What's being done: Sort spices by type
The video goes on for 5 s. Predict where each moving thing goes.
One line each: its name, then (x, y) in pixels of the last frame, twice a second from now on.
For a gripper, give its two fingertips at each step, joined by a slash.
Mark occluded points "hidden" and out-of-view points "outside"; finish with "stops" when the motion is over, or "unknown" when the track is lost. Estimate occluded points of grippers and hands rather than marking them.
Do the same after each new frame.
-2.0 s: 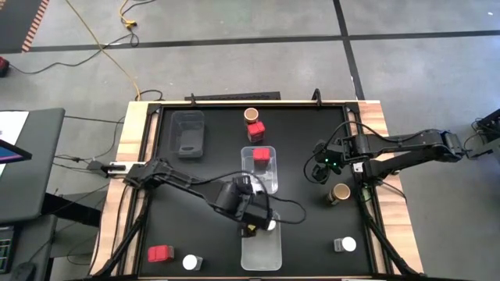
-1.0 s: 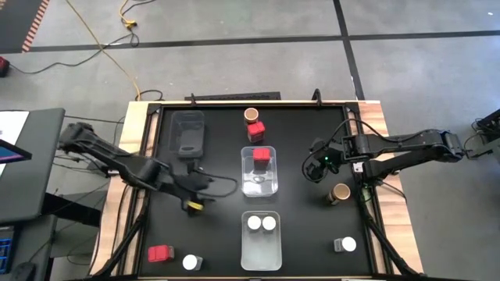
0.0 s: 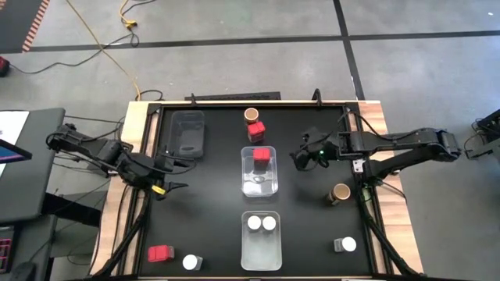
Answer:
robot's left gripper: (189, 168)/(187, 185) (184, 163)/(181, 181) (184, 163)/(181, 181) (183, 164)/(181, 181) (193, 157)/(196, 171) (205, 125)/(213, 136) (205, 121)/(214, 131) (206, 123)/(215, 133) (209, 120)/(217, 130) (236, 94)/(242, 106) (258, 98)/(261, 110)
robot's right gripper: (289, 155)/(299, 148) (294, 148)/(308, 141) (294, 149)/(308, 143) (295, 152)/(309, 146) (297, 154)/(310, 148) (301, 135)/(314, 130) stops

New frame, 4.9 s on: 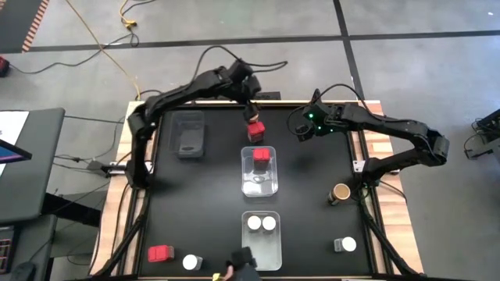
robot's left gripper: (257, 96)/(261, 108) (259, 104)/(260, 116) (254, 109)/(255, 120) (253, 107)/(255, 118) (254, 100)/(258, 112) (252, 97)/(258, 112) (253, 101)/(260, 115) (253, 105)/(258, 119) stops

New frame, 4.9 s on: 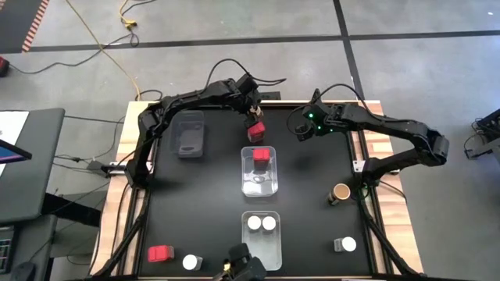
spice jar with copper lid: (252, 122) (251, 115) (234, 115) (212, 118) (190, 121) (187, 124) stops
robot's left gripper: (252, 107)/(257, 117) (249, 104)/(252, 115) (224, 95)/(227, 107) (195, 99)/(199, 111) (185, 112)/(189, 123) stops

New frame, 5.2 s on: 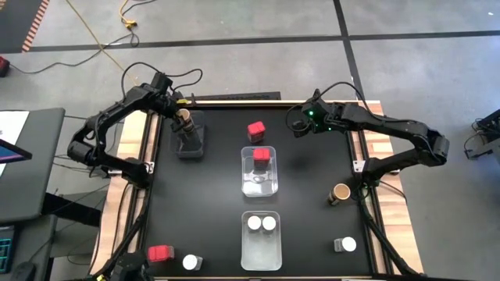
robot's left gripper: (182, 110)/(187, 120) (181, 109)/(187, 121) (178, 109)/(184, 121) (177, 103)/(184, 115) (193, 110)/(200, 123) (205, 130)/(212, 144) (214, 155)/(220, 167) (214, 159)/(220, 172) stops
robot's right gripper: (295, 127)/(308, 123) (296, 127)/(308, 123) (295, 127)/(308, 123) (295, 127)/(308, 123) (294, 118)/(307, 114) (291, 112)/(301, 103) (262, 124)/(262, 111) (252, 138)/(247, 125) (258, 135)/(254, 123) stops

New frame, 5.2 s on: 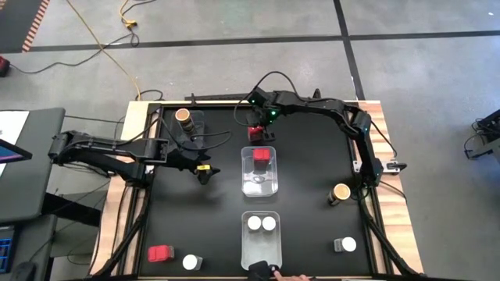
spice jar with red lid: (255, 132) (255, 132) (258, 122) (264, 124) (262, 158) (262, 172) stops
robot's right gripper: (255, 135)/(252, 124) (255, 135)/(252, 124) (257, 124)/(257, 113) (265, 126)/(267, 114) (263, 162)/(264, 149) (259, 172)/(260, 160) (260, 175)/(260, 163) (258, 181)/(258, 168) (260, 177)/(260, 165) stops

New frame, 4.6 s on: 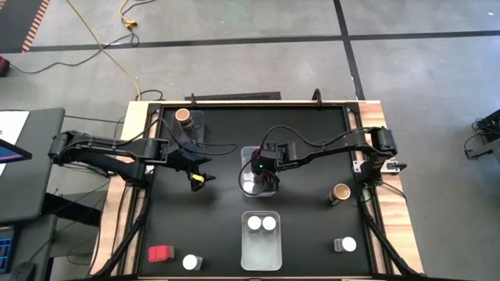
robot's right gripper: (260, 177)/(260, 164) (260, 177)/(260, 163) (260, 177)/(260, 163) (261, 176)/(261, 162) (268, 171)/(270, 157) (270, 166)/(275, 153) (278, 161)/(288, 145) (279, 161)/(289, 144) (278, 161)/(289, 144) (278, 161)/(289, 144) (281, 169)/(295, 154)

